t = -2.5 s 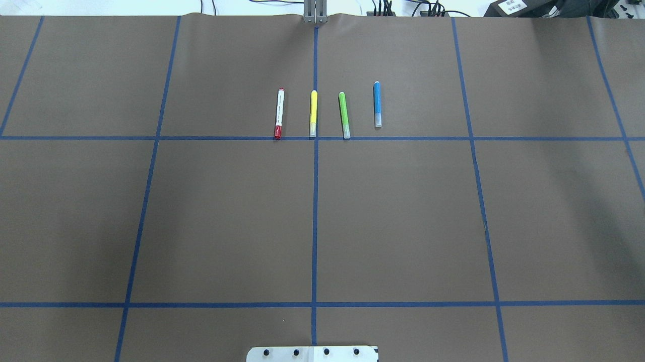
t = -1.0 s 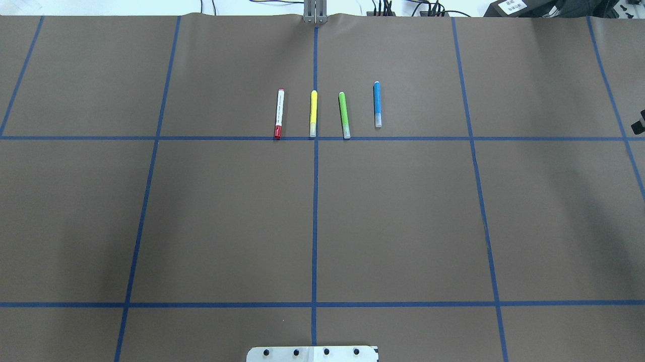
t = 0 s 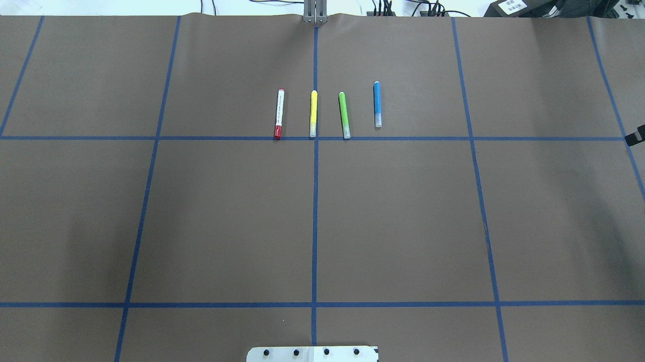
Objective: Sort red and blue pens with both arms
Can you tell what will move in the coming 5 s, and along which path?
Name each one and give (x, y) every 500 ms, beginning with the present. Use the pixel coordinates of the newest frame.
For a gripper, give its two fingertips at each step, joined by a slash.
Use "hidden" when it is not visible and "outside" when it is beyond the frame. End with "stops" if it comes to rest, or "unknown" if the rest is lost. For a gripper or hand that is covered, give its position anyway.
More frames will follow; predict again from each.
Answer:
robot's left gripper: outside outside outside outside (60, 110)/(98, 112) (155, 103)/(191, 102) (224, 96)/(259, 98) (251, 95)/(281, 99) (264, 98)/(286, 102) (268, 99)/(287, 103) (271, 101)/(286, 104)
robot's right gripper: (627, 142)/outside (607, 145)/(637, 137) (552, 136)/(584, 135) (499, 135)/(534, 137) (494, 133)/(529, 135) (466, 122)/(501, 126) (442, 112)/(478, 117) (433, 104)/(468, 108) (427, 102)/(462, 105) (424, 104)/(459, 106) (423, 107)/(458, 108)

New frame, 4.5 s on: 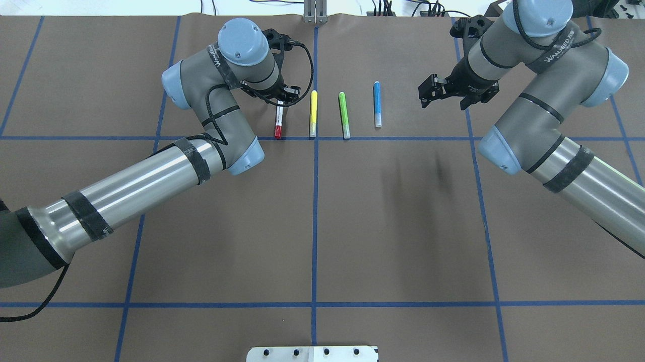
white marker with red cap: (279, 114) (279, 114) (281, 110) (282, 107) (284, 103) (232, 111) (126, 136) (46, 157) hidden hidden hidden
robot's left gripper: (268, 99)/(287, 103) (271, 101)/(286, 104) (274, 103)/(284, 105) (276, 104)/(283, 106) (283, 94)/(289, 95) (251, 90)/(258, 91) (134, 125)/(141, 126) outside outside outside outside
robot's right gripper: (424, 104)/(459, 106) (423, 107)/(458, 108) (423, 108)/(458, 110) (421, 108)/(455, 110) (414, 104)/(448, 106) (404, 97)/(438, 100) (396, 90)/(430, 92) (393, 84)/(428, 86) (390, 80)/(425, 82) stops

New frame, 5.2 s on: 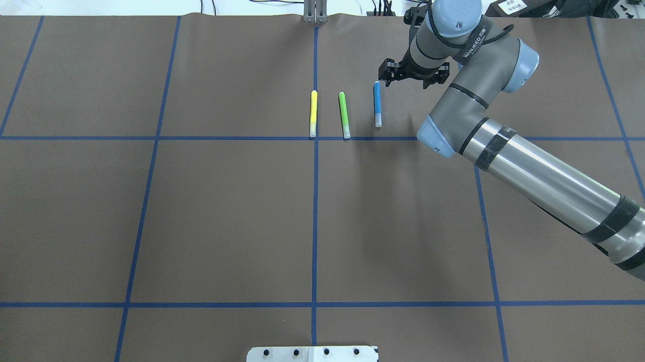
robot's right gripper: (388, 83)/(422, 86) (387, 84)/(422, 86) (386, 85)/(420, 87) (382, 87)/(416, 90) (378, 88)/(412, 91) (374, 87)/(408, 91) (371, 87)/(405, 91) (363, 86)/(397, 91) stops

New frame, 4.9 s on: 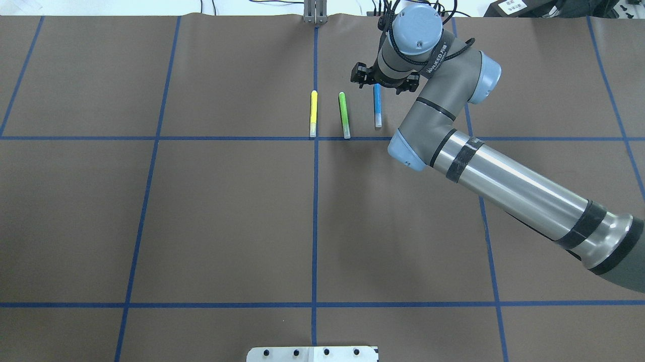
blue pen: (378, 105) (378, 105) (378, 105) (378, 105) (378, 105) (379, 100) (381, 92) (410, 84) (497, 109) hidden hidden
robot's left gripper: outside outside outside outside outside outside outside outside outside outside/(22, 33) outside/(36, 35)
robot's right gripper: (362, 85)/(395, 91) (363, 82)/(393, 90) (364, 83)/(390, 89) (366, 86)/(389, 90) (367, 90)/(387, 94) (370, 94)/(386, 96) (376, 90)/(382, 91) (404, 73)/(410, 74) (486, 93)/(493, 94) (626, 127)/(634, 128) outside

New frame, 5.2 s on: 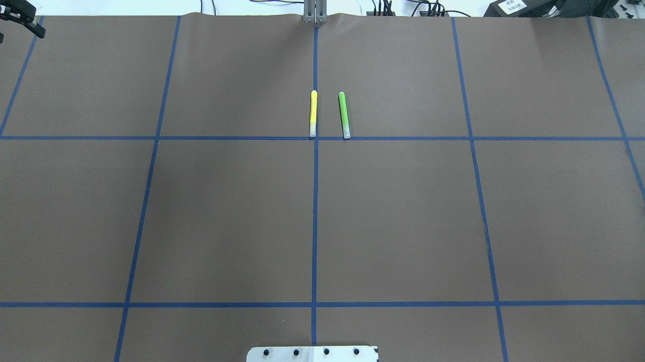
robot's left gripper: (4, 39)/(42, 35) (10, 39)/(48, 34) (10, 39)/(49, 33) (10, 37)/(49, 32) (10, 37)/(49, 32) (10, 35)/(49, 30) (10, 33)/(49, 28) (9, 32)/(49, 27) (9, 30)/(49, 25) stops

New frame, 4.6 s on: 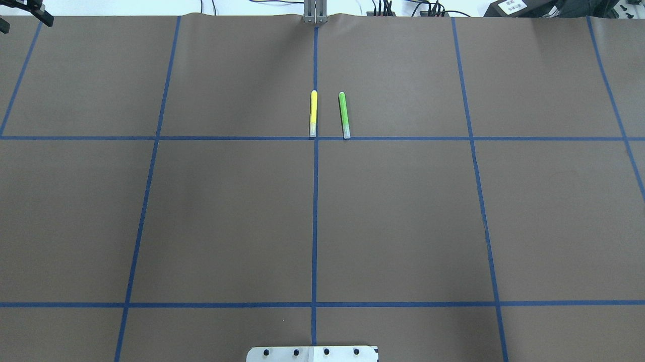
robot's left gripper: (10, 29)/(50, 23) (11, 27)/(51, 20) (11, 26)/(52, 20) (10, 27)/(51, 20) (9, 27)/(50, 20) (9, 29)/(49, 23) (4, 30)/(46, 25) outside/(30, 31) outside/(5, 45) outside/(1, 67) outside
robot's right gripper: outside outside outside outside outside outside outside outside (624, 75)/outside (628, 87)/outside (633, 88)/outside

